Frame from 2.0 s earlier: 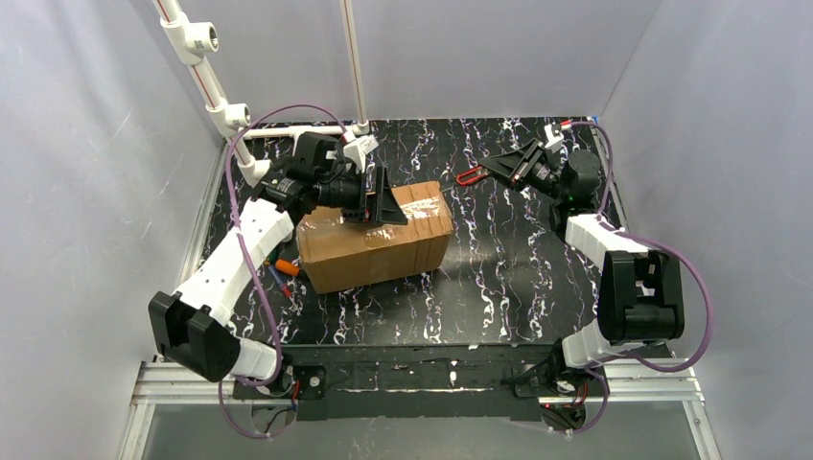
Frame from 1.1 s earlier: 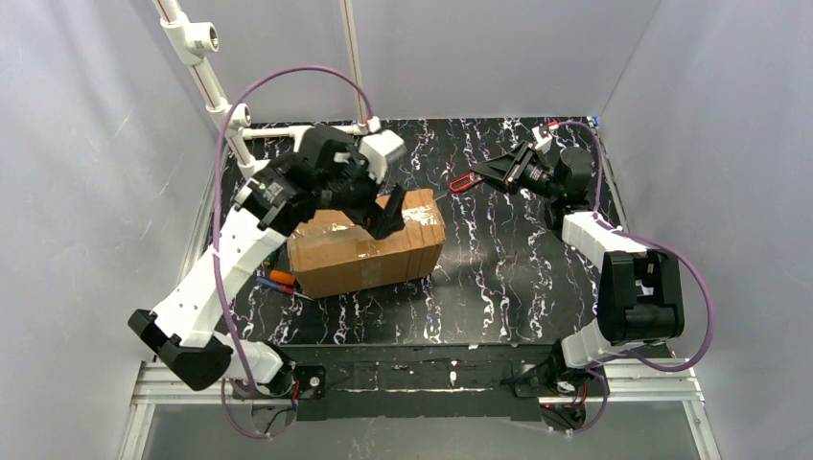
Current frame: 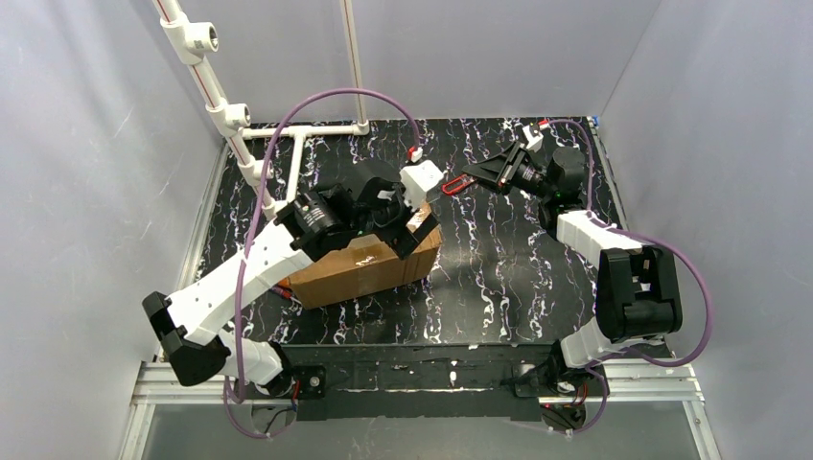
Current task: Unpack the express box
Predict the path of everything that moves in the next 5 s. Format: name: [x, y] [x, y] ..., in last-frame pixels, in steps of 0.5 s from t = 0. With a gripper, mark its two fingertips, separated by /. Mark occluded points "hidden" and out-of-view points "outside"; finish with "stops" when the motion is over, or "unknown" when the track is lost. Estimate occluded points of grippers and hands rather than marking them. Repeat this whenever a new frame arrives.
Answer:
taped brown cardboard box: [361, 254] [358, 254] [354, 253] [352, 255] [349, 258] [350, 259] [352, 258] [362, 253] [370, 247] [371, 239] [367, 255]
red utility knife: [473, 179] [470, 182] [468, 184] [466, 188] [465, 192] [465, 195] [467, 197] [475, 195] [482, 191] [479, 183] [471, 193]
orange-handled screwdriver: [287, 283] hidden hidden hidden hidden hidden hidden hidden [275, 314] stops
blue and red screwdriver: [276, 290] hidden hidden hidden hidden hidden [262, 324] stops
left gripper: [437, 222]/[409, 196] [429, 236]/[393, 196] [421, 249]/[376, 197] [417, 253]/[371, 201] [414, 258]/[366, 206] [414, 260]/[367, 207] [417, 260]/[371, 207] [429, 251]/[383, 199] [439, 238]/[393, 190] [436, 212]/[398, 176] [414, 223]/[388, 191]
right gripper: [464, 170]/[470, 179] [461, 173]/[468, 182] [459, 175]/[465, 184] [457, 180]/[464, 189] [456, 184]/[462, 193] [457, 187]/[463, 196] [459, 189]/[465, 198] [468, 189]/[473, 197] [475, 188]/[480, 195] [472, 182]/[476, 188] [466, 191]/[468, 197]

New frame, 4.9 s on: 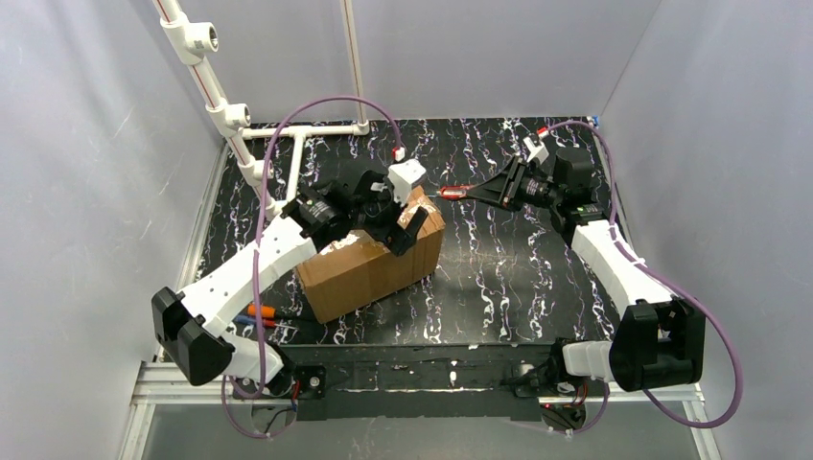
taped brown cardboard box: [367, 254] [366, 257] [363, 255] [360, 251] [357, 250] [355, 252] [356, 254] [358, 256] [358, 252] [355, 243] [348, 245]
red utility knife: [473, 193] [468, 194] [470, 196] [472, 198] [473, 202] [472, 206] [467, 222] [460, 245] [465, 240] [482, 206] [471, 193]
left gripper: [427, 212]/[395, 184] [381, 251]/[371, 210] [361, 251]/[355, 220] [349, 239]/[340, 225] [357, 234]/[348, 228] [386, 235]/[379, 228] [397, 237]/[390, 231] [395, 241]/[388, 236] [400, 238]/[393, 233] [411, 228]/[405, 223] [408, 232]/[401, 227]
right gripper: [466, 191]/[469, 197] [465, 191]/[468, 197] [465, 193]/[468, 200] [466, 197]/[468, 203] [467, 201]/[469, 207] [468, 205]/[471, 211] [462, 221]/[465, 227] [450, 244]/[455, 251] [454, 238]/[459, 246] [474, 204]/[478, 211] [463, 191]/[466, 198]

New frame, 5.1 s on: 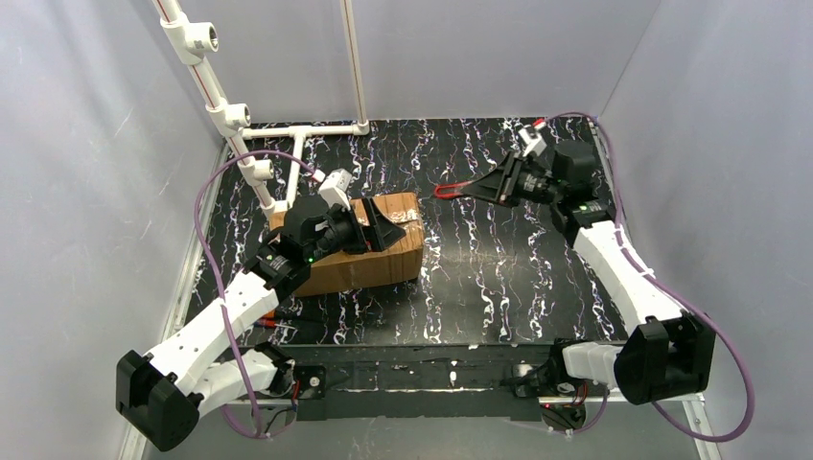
taped brown cardboard box: [347, 245] [344, 245] [344, 247] [342, 248] [339, 249] [340, 248] [340, 247] [339, 245] [336, 243] [334, 241] [330, 237]
left gripper: [406, 234]/[400, 229] [409, 234]/[403, 229] [422, 226]/[416, 219] [417, 213]/[413, 206] [414, 202]/[410, 196] [414, 203]/[410, 197] [411, 202]/[407, 196] [410, 202]/[407, 196] [414, 202]/[410, 196] [397, 222]/[393, 223] [374, 228]/[371, 247]

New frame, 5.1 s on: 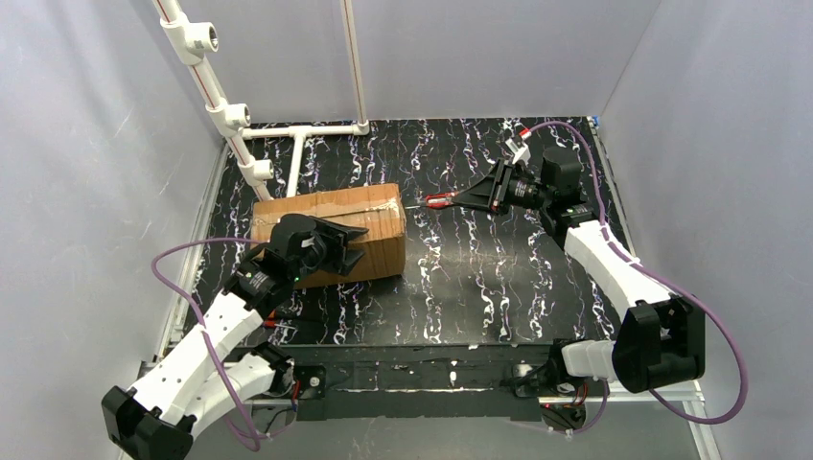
red utility knife: [456, 198] [447, 199] [442, 196] [439, 190] [438, 186] [439, 186] [439, 186] [440, 186] [438, 188] [435, 192] [432, 208]
right gripper: [451, 197]/[453, 203] [442, 197]/[445, 203] [437, 194]/[440, 200] [434, 187]/[437, 194] [434, 184]/[436, 190] [433, 183]/[436, 190] [432, 184]/[435, 190] [434, 183]/[437, 189] [432, 186]/[435, 192] [429, 191]/[431, 197] [427, 208]/[429, 215]

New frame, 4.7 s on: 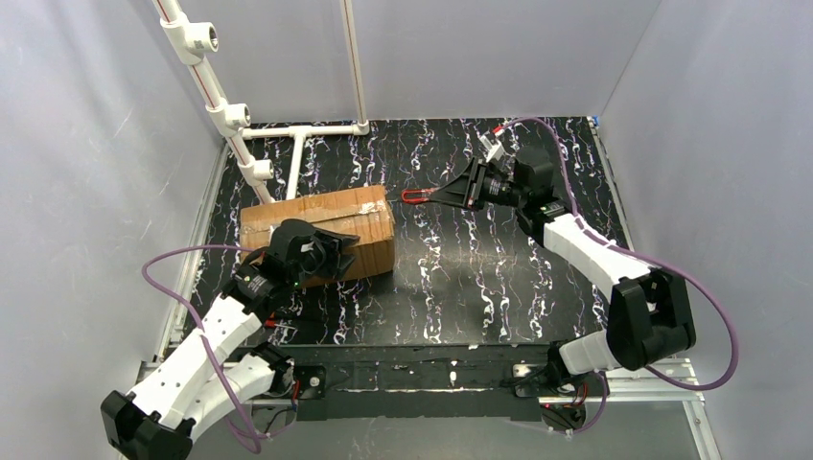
red utility knife: [433, 194] [432, 219] [429, 238] [434, 218] [436, 191] [406, 199] [405, 189] [400, 181] [390, 143] [380, 121] [424, 122]
left gripper: [361, 236]/[356, 257] [360, 235]/[355, 255] [360, 234]/[355, 254] [369, 236]/[359, 258] [385, 227]/[371, 250] [409, 185]/[404, 192] [410, 176]/[405, 184] [412, 154]/[406, 162] [387, 115]/[380, 130] [375, 94]/[368, 112] [363, 161]/[356, 181]
right gripper: [427, 193]/[429, 200] [428, 221]/[429, 228] [426, 243]/[426, 250] [431, 224]/[431, 232] [434, 198]/[434, 206] [405, 208]/[405, 216] [404, 198]/[404, 205] [400, 192]/[400, 200] [396, 141]/[397, 158] [386, 105]/[388, 128] [424, 106]/[430, 125]

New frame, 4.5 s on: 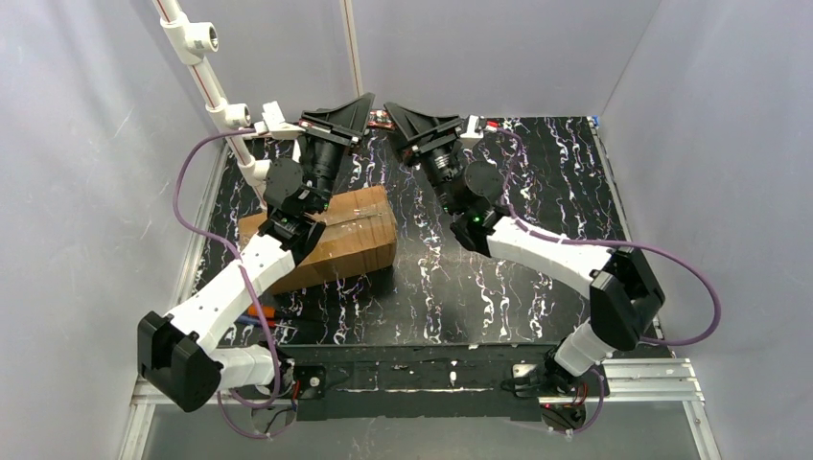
red utility knife: [380, 121] [427, 122] [465, 131] [446, 155] [429, 174] [428, 168] [427, 167] [426, 164] [425, 166] [426, 172] [427, 176]
left gripper: [375, 94]/[368, 112] [363, 165]/[356, 184] [351, 234]/[343, 258] [347, 237]/[340, 258] stops
right gripper: [385, 104]/[387, 127] [427, 106]/[432, 125] [461, 115]/[468, 130] [440, 140]/[447, 153] [421, 160]/[428, 172] [421, 154]/[429, 166] [420, 153]/[428, 164] [420, 150]/[427, 162] [418, 153]/[426, 164] [419, 160]/[426, 171] [419, 165]/[427, 176]

